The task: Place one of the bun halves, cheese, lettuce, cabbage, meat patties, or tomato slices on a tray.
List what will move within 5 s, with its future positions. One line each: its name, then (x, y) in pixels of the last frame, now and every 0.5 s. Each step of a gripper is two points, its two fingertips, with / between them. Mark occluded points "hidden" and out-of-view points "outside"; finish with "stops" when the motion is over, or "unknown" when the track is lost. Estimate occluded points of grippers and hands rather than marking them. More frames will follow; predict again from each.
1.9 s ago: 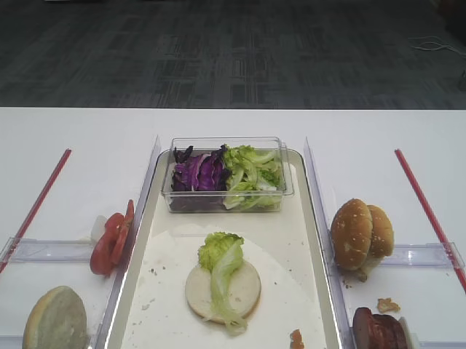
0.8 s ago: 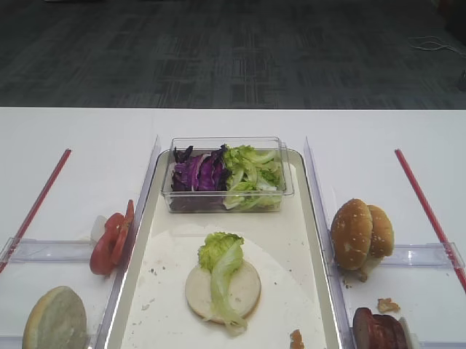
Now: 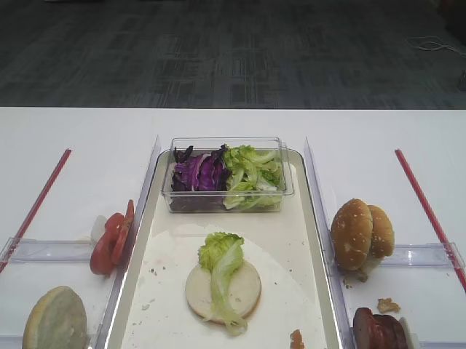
robot's right gripper: outside outside (455, 314)/outside (377, 329)/(429, 332) (332, 314)/(382, 313) (326, 319)/(375, 319) (316, 327)/(364, 328) (316, 337)/(362, 338) (330, 338)/(357, 338) (341, 339)/(354, 339) (345, 342)/(355, 342)

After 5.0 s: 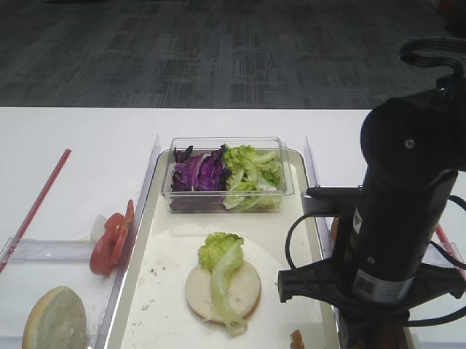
round pink meat patty slice: hidden (363, 342) (342, 325) (320, 307) (291, 293) (247, 290) (231, 281) (215, 273) (211, 275) (213, 278) (217, 279)
robot's right gripper: (346, 342)/(355, 342) (351, 343)/(361, 343) (363, 340)/(373, 340) (342, 312)/(351, 312) (289, 283)/(298, 284) (240, 284)/(247, 285) (222, 252)/(228, 256) (217, 264)/(222, 267) (214, 266)/(219, 270) (213, 263)/(222, 270) (207, 257)/(229, 274)

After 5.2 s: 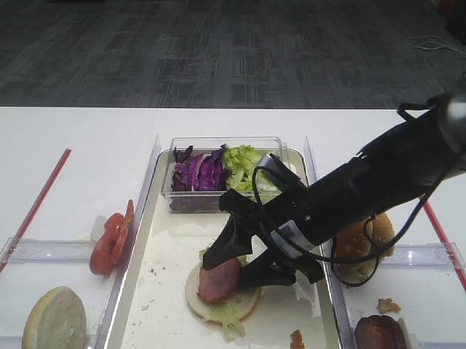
robot's right gripper: (209, 263)/(234, 281) (219, 253)/(245, 269) (226, 226)/(255, 238) (265, 190)/(298, 195) (300, 144)/(333, 143) (341, 133)/(375, 132) (403, 115)/(438, 117) (409, 109)/(445, 111) (459, 144)/outside outside outside

